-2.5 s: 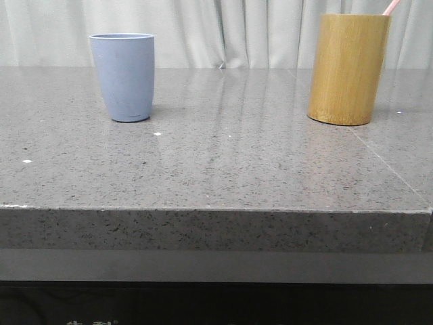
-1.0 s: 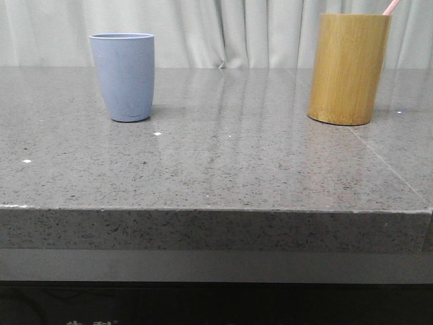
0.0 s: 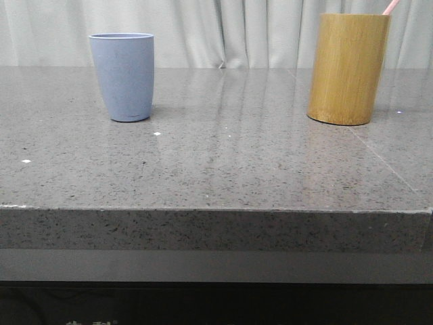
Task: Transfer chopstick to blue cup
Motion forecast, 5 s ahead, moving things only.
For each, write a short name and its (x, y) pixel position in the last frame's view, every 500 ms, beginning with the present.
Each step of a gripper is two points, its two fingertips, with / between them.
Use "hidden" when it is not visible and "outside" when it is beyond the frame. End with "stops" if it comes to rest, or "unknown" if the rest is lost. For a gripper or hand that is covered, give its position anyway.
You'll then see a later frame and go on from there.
blue cup: (124, 77) (124, 77) (124, 77) (124, 76) (124, 76) (124, 75) (152, 57) (215, 62) (237, 72) stops
black gripper: outside outside outside outside outside (91, 50)/(101, 47) (118, 34)/(128, 30) (183, 41)/(193, 38) (205, 50)/(221, 47) (201, 48)/(231, 45) outside

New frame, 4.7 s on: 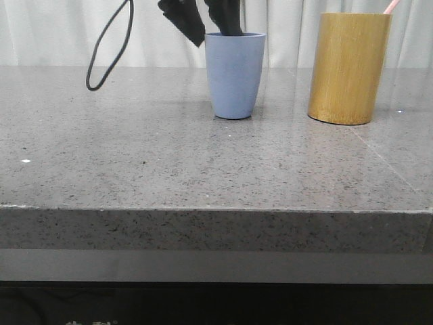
pink chopstick: (367, 45) (367, 45) (367, 45) (367, 45) (367, 45) (367, 45) (367, 43) (368, 42) (364, 5) hidden (231, 15)

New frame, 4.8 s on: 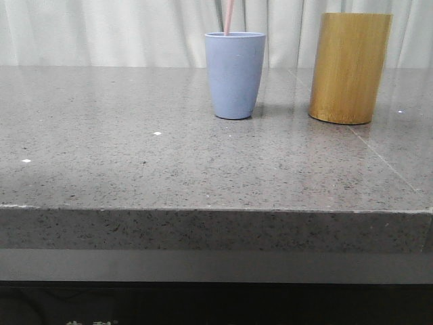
pink chopstick: (229, 11) (233, 22) (247, 32) (248, 37) stops

